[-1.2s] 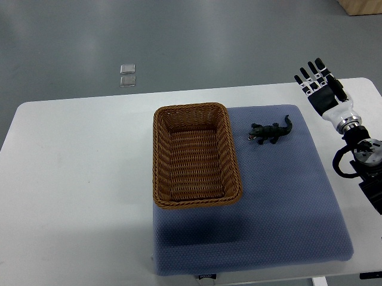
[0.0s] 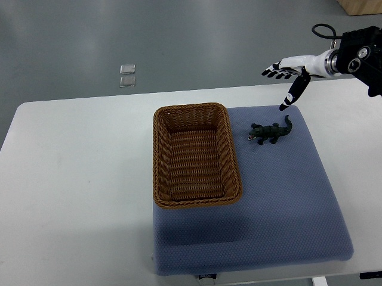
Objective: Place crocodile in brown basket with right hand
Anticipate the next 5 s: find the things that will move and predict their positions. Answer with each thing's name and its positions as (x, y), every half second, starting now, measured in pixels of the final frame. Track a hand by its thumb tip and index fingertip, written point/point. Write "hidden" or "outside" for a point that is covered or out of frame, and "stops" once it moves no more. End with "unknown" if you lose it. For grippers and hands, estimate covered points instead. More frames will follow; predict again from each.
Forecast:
dark green toy crocodile: (271, 131) (271, 131) (271, 131) (271, 131) (273, 131) (280, 102) (282, 67) (215, 90) (183, 133) (187, 147) (192, 149)
right five-fingered robot hand: (282, 108)/(263, 74) (274, 121)/(250, 89) (268, 142)/(245, 110) (274, 144)/(256, 124) (278, 141)/(263, 127) (286, 109)/(270, 97) (291, 74)/(271, 61) (223, 95)/(204, 83) (191, 138)/(174, 126) (194, 151)/(176, 137) (220, 136)/(203, 119)

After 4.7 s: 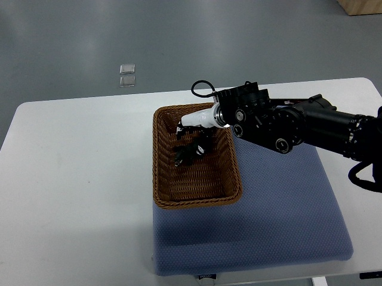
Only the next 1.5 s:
right five-fingered robot hand: (198, 153)/(178, 138) (235, 123)/(219, 107) (272, 94)/(260, 76) (310, 64)/(301, 45)

